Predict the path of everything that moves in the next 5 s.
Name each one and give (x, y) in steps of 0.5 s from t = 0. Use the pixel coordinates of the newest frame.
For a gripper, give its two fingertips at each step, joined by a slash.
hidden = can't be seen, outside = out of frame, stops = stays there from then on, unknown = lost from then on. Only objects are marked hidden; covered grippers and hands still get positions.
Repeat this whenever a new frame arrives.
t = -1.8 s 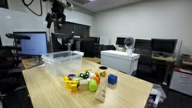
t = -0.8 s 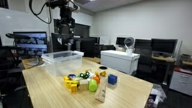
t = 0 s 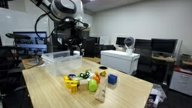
green toy car with black wheels: (84, 75) (84, 75) (84, 75) (84, 75) (79, 63) (72, 48) (65, 62) (62, 65) stops
gripper: (81, 56)/(73, 57) (83, 67)/(75, 67) (85, 74)/(78, 72) (87, 78)/(81, 76) (90, 67)/(86, 66) (77, 46)/(73, 46) (71, 46)/(66, 46) (82, 47)/(75, 48) (86, 62)/(79, 62) (86, 76)/(80, 75) (89, 81)/(83, 79)

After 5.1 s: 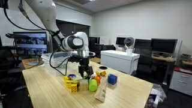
dark green packet: (86, 78) (86, 78) (86, 78) (86, 78) (86, 78) (86, 79) (87, 79) (89, 75) (87, 60) (79, 44) (66, 64)
gripper: (89, 80)/(83, 79) (87, 66)/(85, 65) (84, 51)/(83, 52) (84, 66)/(80, 66) (86, 76)/(79, 75) (88, 82)/(81, 81) (88, 83)/(84, 82) (88, 82)/(85, 81) (87, 63)/(84, 63) (78, 47)/(76, 47) (66, 46)/(62, 46)

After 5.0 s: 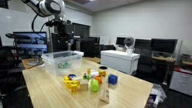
small green toy block: (86, 77) (86, 77) (86, 77) (86, 77) (86, 77) (85, 77) (84, 75) (84, 67) (77, 48) (73, 55) (69, 63)
gripper: (66, 46)/(62, 46) (76, 48)/(68, 49) (82, 63)/(74, 62) (85, 75)/(77, 74) (90, 79)/(82, 78) (88, 79)/(82, 78) (88, 77)/(85, 77) (89, 69)/(86, 69) (81, 49)/(78, 49) (67, 44)/(63, 44) (70, 44)/(63, 44)

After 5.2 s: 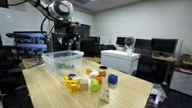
gripper: (76, 47)/(68, 48) (87, 60)/(79, 60) (84, 75)/(77, 74) (80, 77)/(73, 76) (79, 80)/(72, 78) (81, 78)/(76, 76) (78, 82)/(72, 80) (81, 69)/(77, 67) (77, 72)/(72, 70) (78, 78)/(74, 75) (79, 83)/(74, 80)

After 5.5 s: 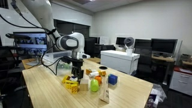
pale wooden cylinder: (77, 80) (81, 72) (80, 66) (75, 65) stops
wooden cube: (84, 85) (84, 85) (84, 85) (84, 85) (84, 85) (84, 85) (84, 85) (84, 85) (83, 85) (82, 85) (79, 84)
gripper: (79, 84)/(75, 81) (83, 75)/(81, 74) (79, 48)/(77, 48) (71, 46)/(68, 46) (80, 48)/(73, 49) (85, 58)/(76, 59) (82, 73)/(74, 72) (87, 79)/(80, 78) (91, 82)/(83, 81) (88, 84)/(80, 83) (83, 87)/(78, 86)

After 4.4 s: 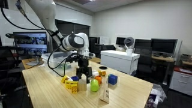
wooden cube: (82, 85) (80, 85) (78, 77) (75, 52) (66, 53) (64, 69) stops
yellow toy brick: (74, 88) (72, 89) (68, 91) stops
gripper: (88, 83)/(81, 82) (85, 86)/(79, 85) (85, 78)/(80, 77) (79, 52)/(75, 52) (71, 47)/(67, 47) (78, 51)/(72, 51) (81, 58)/(75, 57) (76, 57)/(70, 55) (85, 48)/(80, 46) (84, 53)/(79, 52) (75, 67)/(69, 64)

